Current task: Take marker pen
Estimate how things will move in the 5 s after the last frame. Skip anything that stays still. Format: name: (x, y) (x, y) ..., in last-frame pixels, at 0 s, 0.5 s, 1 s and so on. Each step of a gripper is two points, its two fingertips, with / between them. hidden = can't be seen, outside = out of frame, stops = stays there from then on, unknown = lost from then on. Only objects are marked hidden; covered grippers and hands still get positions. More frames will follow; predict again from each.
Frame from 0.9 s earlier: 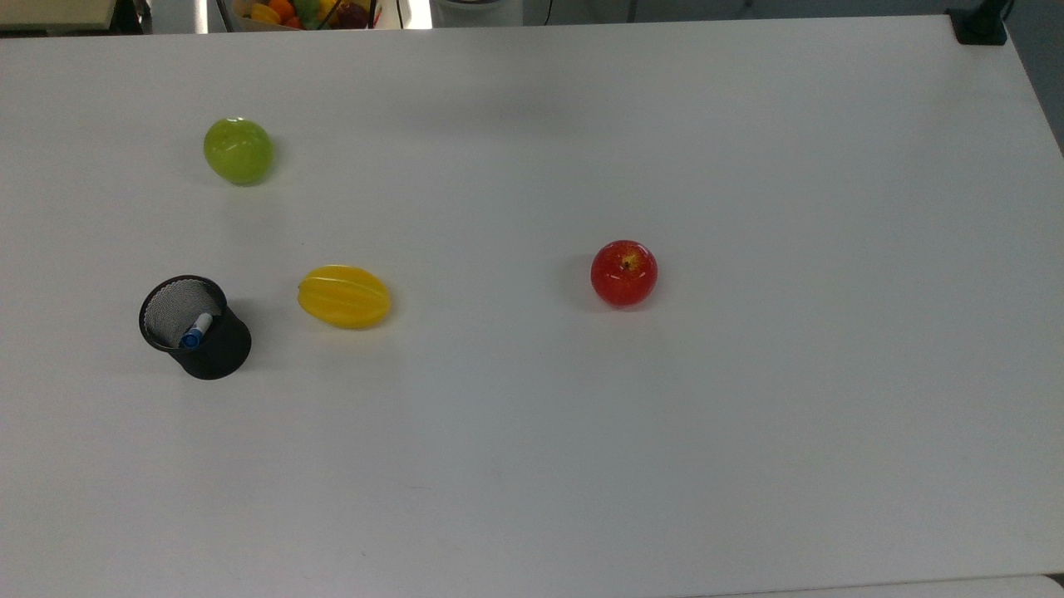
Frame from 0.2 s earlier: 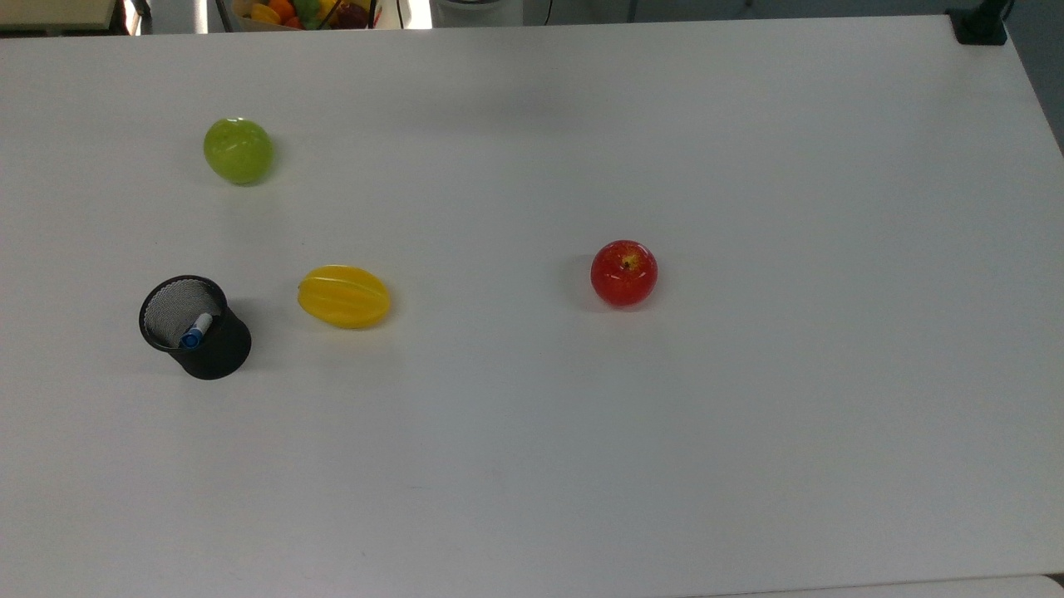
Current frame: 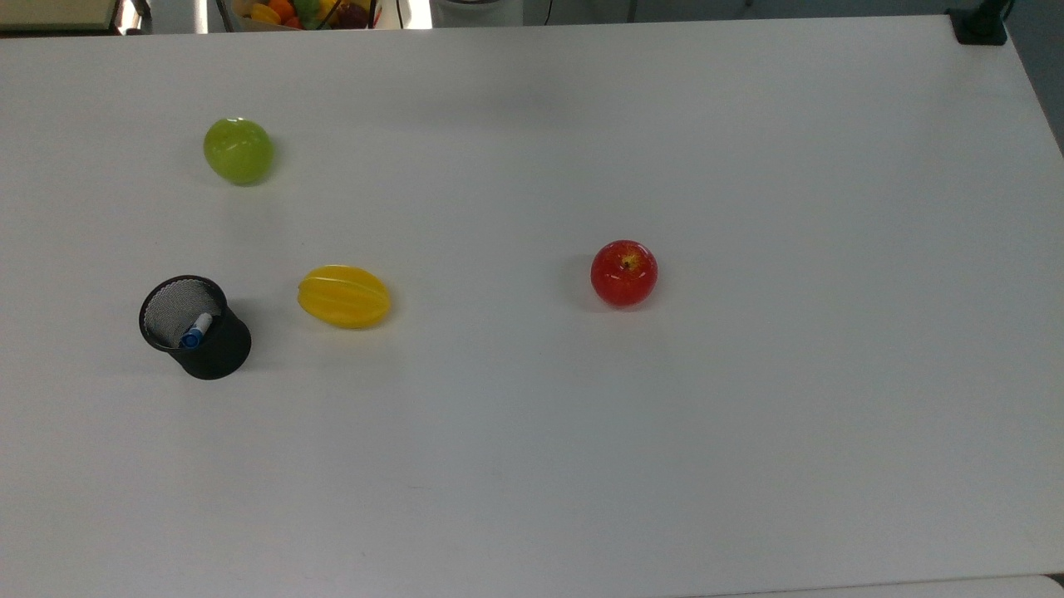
gripper: outside outside (239, 25)/(327, 27) (200, 135)/(288, 143) (156, 221)/(232, 232) (154, 244)/(222, 252) (145, 302)/(210, 312) (148, 333)/(202, 341) (147, 344)/(186, 350) (150, 345)/(186, 351) (160, 348)/(177, 351)

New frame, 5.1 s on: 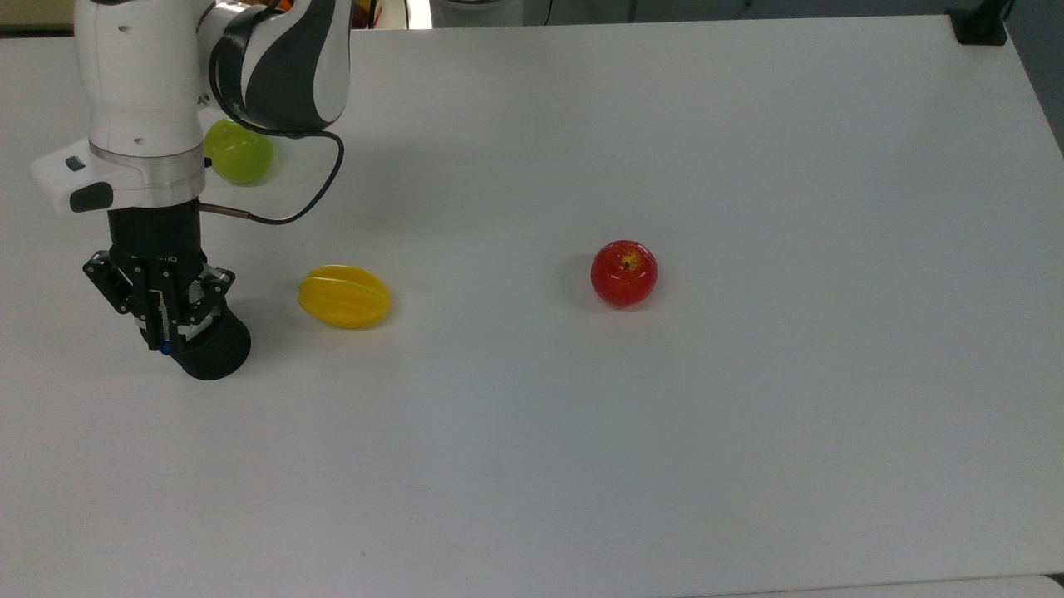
white marker pen with blue cap: (193, 329) (188, 328) (142, 317) (200, 236) (330, 171) (416, 155) (434, 180) (440, 193) (447, 199) (457, 199) (455, 199)
gripper: (160, 348)/(177, 351) (157, 348)/(174, 351) (104, 322)/(123, 325) (132, 240)/(151, 243) (328, 174)/(345, 173) (418, 186)/(433, 184) (433, 218)/(447, 217) (433, 235)/(447, 234) (408, 239)/(461, 241) (355, 165)/(434, 174) (325, 61)/(409, 71)

